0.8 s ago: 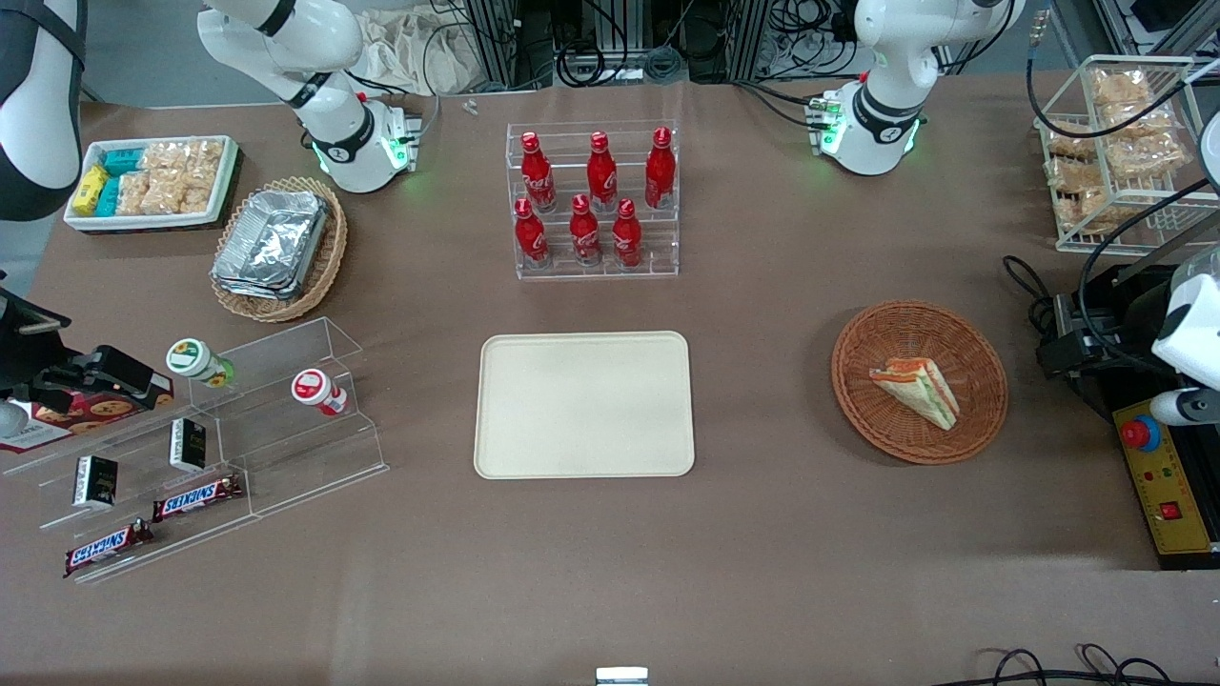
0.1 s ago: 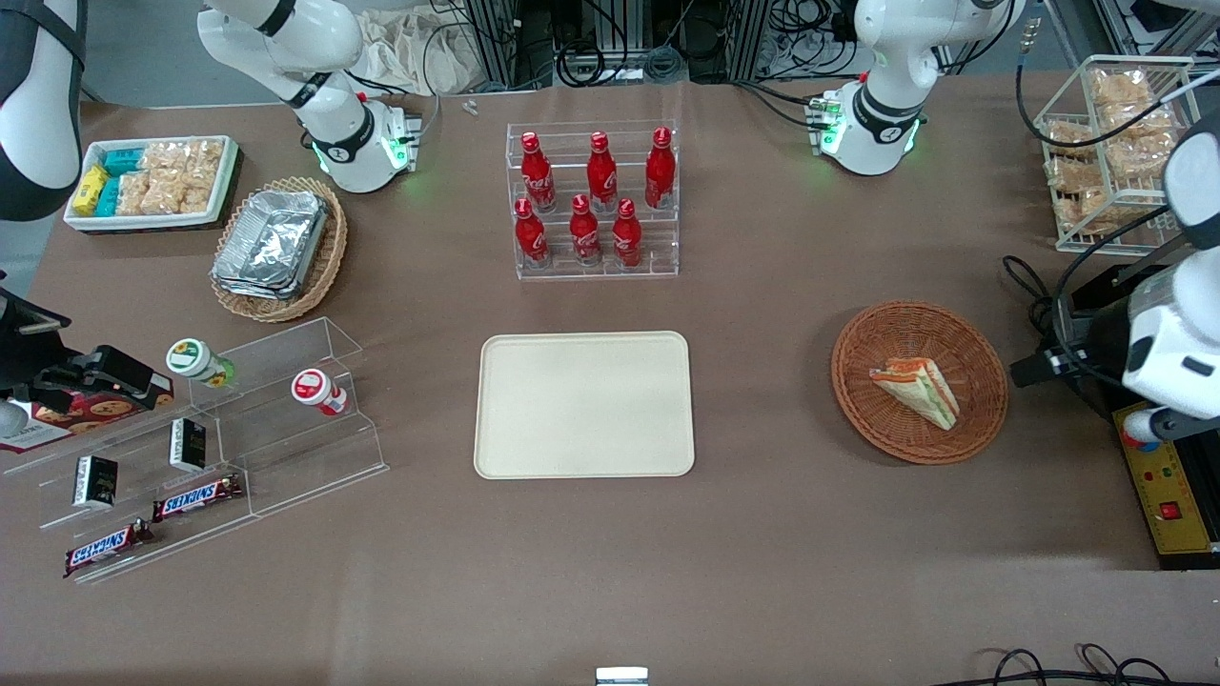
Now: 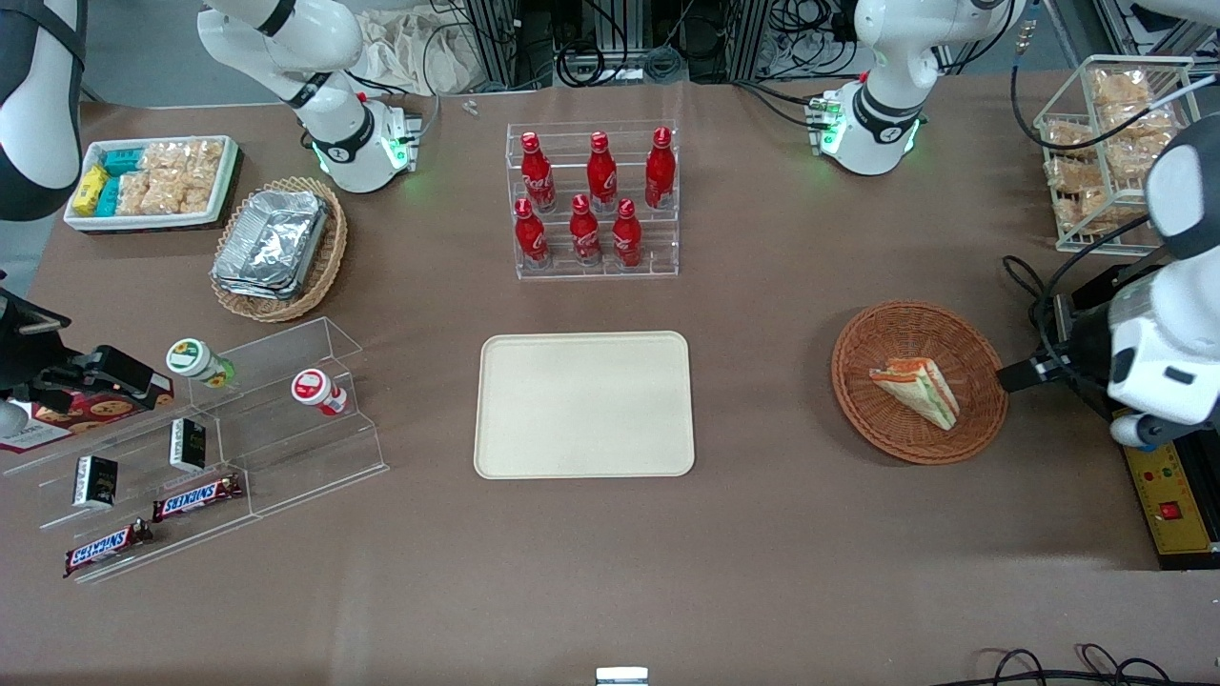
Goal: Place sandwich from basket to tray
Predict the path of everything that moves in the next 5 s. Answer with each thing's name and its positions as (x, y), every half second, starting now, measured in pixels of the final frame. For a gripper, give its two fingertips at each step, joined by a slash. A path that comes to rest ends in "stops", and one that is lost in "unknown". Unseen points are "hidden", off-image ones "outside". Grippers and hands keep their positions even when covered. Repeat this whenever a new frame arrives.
wrapped triangular sandwich: (919, 391) (919, 391) (919, 391) (919, 391) (919, 391) (919, 391) (937, 387) (1007, 355) (931, 341) (760, 373) (697, 403)
gripper: (1004, 384)/(1067, 359) (931, 412)/(974, 374) (913, 398)/(951, 362) (908, 398)/(943, 362) (905, 403)/(937, 367) (905, 399)/(925, 375) (920, 394)/(927, 386) (1008, 343)/(1017, 337) (936, 312)/(948, 309) (746, 337)/(757, 337) (674, 380)/(684, 381)

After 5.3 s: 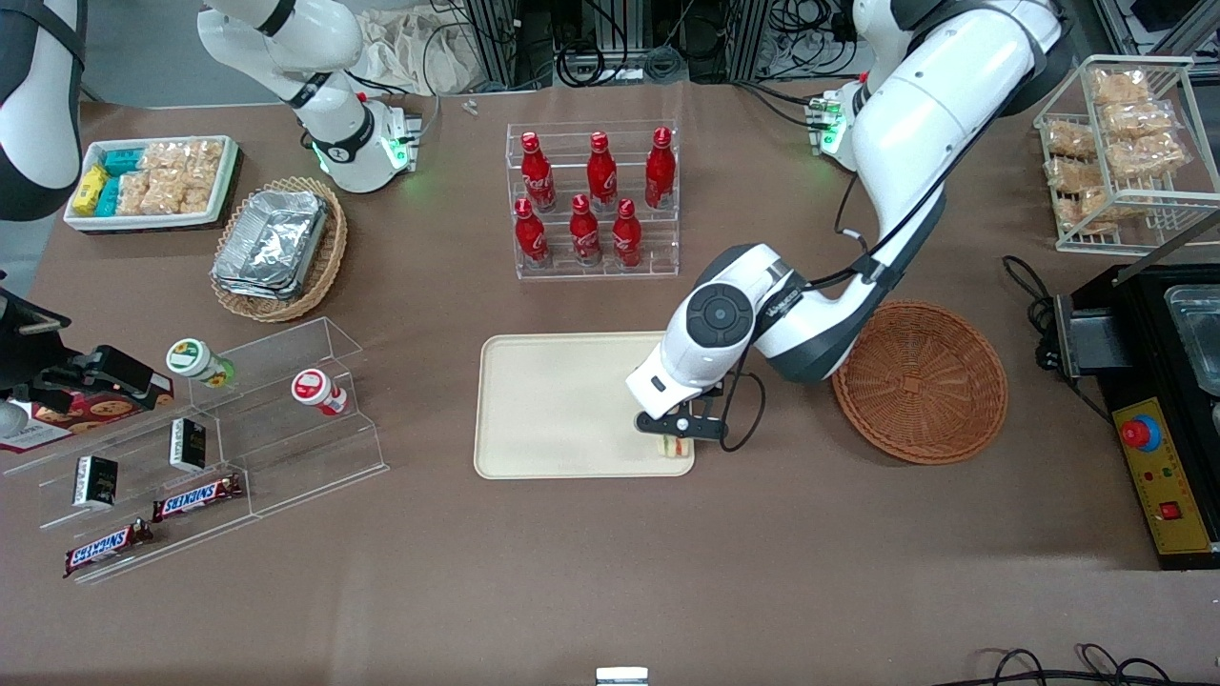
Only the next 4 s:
gripper: (664, 396)/(673, 397) (654, 402)/(665, 403) (641, 408)/(678, 409) (665, 417)/(724, 411) (784, 400)/(849, 382) (884, 325)/(954, 305) (950, 322)/(1020, 302) (1002, 309)/(1072, 289) (1012, 319)/(1084, 300)

